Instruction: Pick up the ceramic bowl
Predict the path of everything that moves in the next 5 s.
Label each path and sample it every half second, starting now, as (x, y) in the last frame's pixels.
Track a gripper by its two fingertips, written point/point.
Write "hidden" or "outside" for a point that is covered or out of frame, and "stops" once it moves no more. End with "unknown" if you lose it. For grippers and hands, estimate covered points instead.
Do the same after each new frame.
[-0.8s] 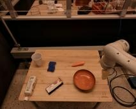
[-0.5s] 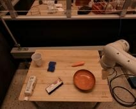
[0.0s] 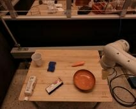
robot's right gripper: (105, 79)/(101, 63) (105, 79)/(101, 63) (104, 80)/(99, 65) (104, 81)/(98, 66) (104, 82)/(97, 67) (104, 83)/(96, 68) (103, 84)/(94, 70) (102, 85)/(92, 71) (101, 86)/(91, 73) (100, 86)/(89, 74) (100, 87)/(88, 75)

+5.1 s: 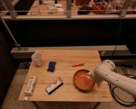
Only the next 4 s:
orange ceramic bowl: (84, 80) (84, 80) (84, 80) (84, 80) (82, 78) (82, 77) (82, 76) (82, 76) (81, 76)
robot's right gripper: (100, 87)/(88, 75) (99, 87)/(87, 76) (98, 88)/(87, 77) (97, 88)/(87, 79) (94, 86)/(90, 82) (93, 82)/(92, 81) (92, 81)/(91, 80) (92, 80)/(91, 80) (92, 80)/(91, 79)

